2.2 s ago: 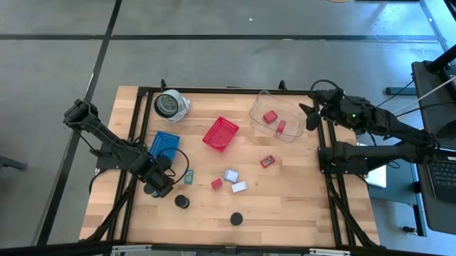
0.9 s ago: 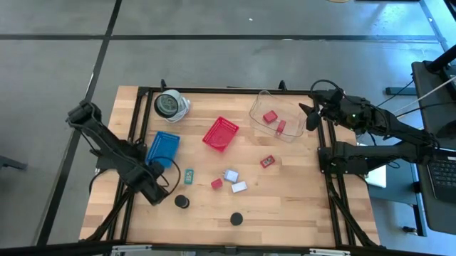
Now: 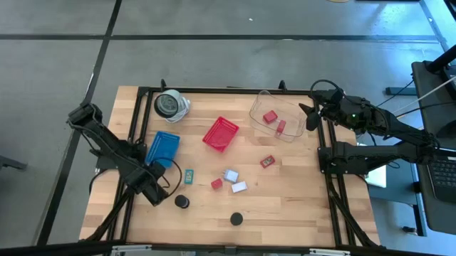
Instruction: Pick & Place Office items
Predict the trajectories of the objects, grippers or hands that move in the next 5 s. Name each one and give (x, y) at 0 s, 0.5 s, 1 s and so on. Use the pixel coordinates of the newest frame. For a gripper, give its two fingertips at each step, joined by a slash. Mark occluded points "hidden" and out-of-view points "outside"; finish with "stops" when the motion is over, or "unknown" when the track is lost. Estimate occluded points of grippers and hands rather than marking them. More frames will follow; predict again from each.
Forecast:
robot's left gripper: (147, 184)/(154, 191) (156, 156)/(164, 164) (160, 136)/(167, 143) (160, 138)/(167, 145) (161, 138)/(168, 146) (161, 137)/(170, 145) (169, 135)/(178, 144) (195, 159)/(198, 172) (192, 187)/(191, 202) (184, 191)/(185, 206) (183, 192)/(184, 208)

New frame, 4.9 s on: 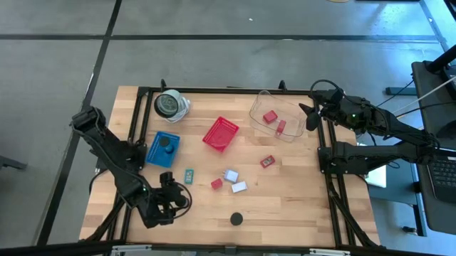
black round container: (182, 202) (182, 202) (182, 202) (180, 196) (177, 189) hidden hidden hidden hidden hidden hidden
robot's left gripper: (183, 192)/(184, 208) (183, 193)/(184, 209) (183, 194)/(183, 208) (183, 195)/(184, 206) (176, 171)/(180, 182) (164, 153)/(171, 161) (160, 152)/(168, 159) (157, 152)/(165, 158) (156, 152)/(165, 158) stops

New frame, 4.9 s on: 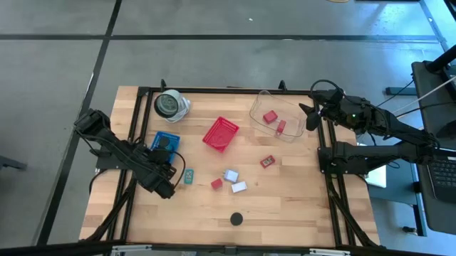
small red box: (217, 184) (217, 184) (217, 184) (217, 184) (217, 184) (217, 184) (217, 182) (218, 179) (221, 171) (225, 162) (238, 157)
robot's left gripper: (153, 152)/(163, 159) (164, 155)/(174, 163) (197, 163)/(203, 174) (204, 176)/(209, 189) (208, 178)/(213, 192) (210, 177)/(216, 191) (210, 175)/(216, 186) (216, 178)/(219, 183) (215, 175)/(218, 180) (222, 160)/(224, 166) (235, 148)/(237, 154)
robot's right gripper: (299, 104)/(308, 96) (299, 104)/(308, 96) (299, 104)/(308, 96) (299, 104)/(308, 96) (299, 104)/(308, 96) (299, 104)/(308, 96) (299, 104)/(308, 96) (299, 104)/(308, 96) (299, 104)/(309, 95) (300, 96)/(309, 90) (279, 138)/(278, 127)

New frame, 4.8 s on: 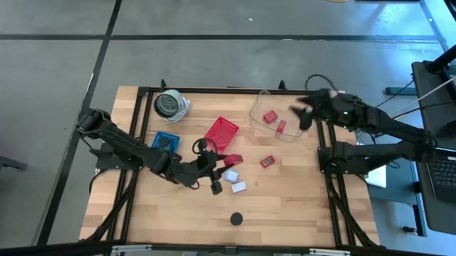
small red box: (234, 160) (246, 151) (250, 146) (254, 140) (257, 133) (260, 126) (267, 120) (276, 115) (275, 120) stops
robot's left gripper: (231, 156)/(234, 163) (245, 146)/(247, 153) (248, 143)/(250, 150) (251, 142)/(252, 148) (251, 141)/(253, 147) (249, 138)/(252, 151) (236, 138)/(241, 150) (237, 138)/(241, 150) (234, 139)/(239, 151) (232, 140)/(237, 151) (232, 153)/(235, 165)
robot's right gripper: (289, 107)/(296, 100) (267, 159)/(262, 146) (258, 153)/(254, 138) (255, 149)/(252, 135) (254, 146)/(253, 140) (255, 143)/(254, 137) (279, 108)/(282, 102) (280, 116)/(283, 112) (274, 119)/(278, 115) (272, 120)/(279, 112) (269, 110)/(277, 101)

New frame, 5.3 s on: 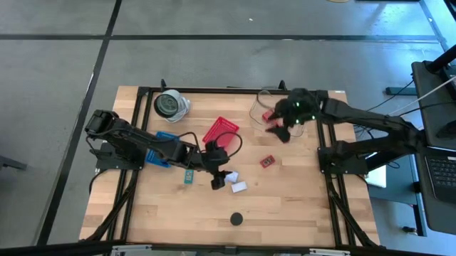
black round container: (237, 219) (237, 219) (237, 219) (237, 219) (237, 219) (237, 219) (237, 219) (236, 219) (238, 206) (244, 181) (251, 171)
robot's left gripper: (230, 160)/(232, 172) (222, 167)/(225, 178) (212, 174)/(217, 184) (208, 183)/(214, 193) (207, 183)/(214, 193) (207, 183)/(214, 193) (207, 183)/(214, 193) (207, 183)/(214, 193) (215, 186)/(218, 199) (222, 176)/(226, 191) (227, 174)/(230, 190)
robot's right gripper: (265, 130)/(268, 119) (261, 176)/(256, 162) (244, 213)/(235, 198) (237, 226)/(229, 212) (239, 230)/(230, 213) (238, 229)/(230, 211) (236, 226)/(230, 211) (236, 226)/(231, 215) (238, 212)/(233, 200) (245, 182)/(243, 171) (255, 179)/(254, 169)

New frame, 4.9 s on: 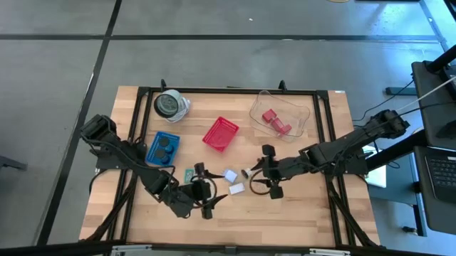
black round container: (247, 173) (264, 163) (264, 162) (262, 162) (262, 162) (261, 161) (257, 159) hidden hidden hidden hidden
robot's left gripper: (225, 176)/(228, 193) (239, 161)/(244, 174) (253, 163)/(257, 176) (249, 164)/(252, 177) (246, 164)/(250, 175) (246, 165)/(249, 172) (240, 154)/(243, 162) (188, 140)/(195, 147) (166, 158)/(173, 163) (159, 167)/(166, 173) (153, 166)/(159, 172)
robot's right gripper: (252, 180)/(251, 170) (266, 182)/(264, 168) (269, 179)/(269, 164) stops

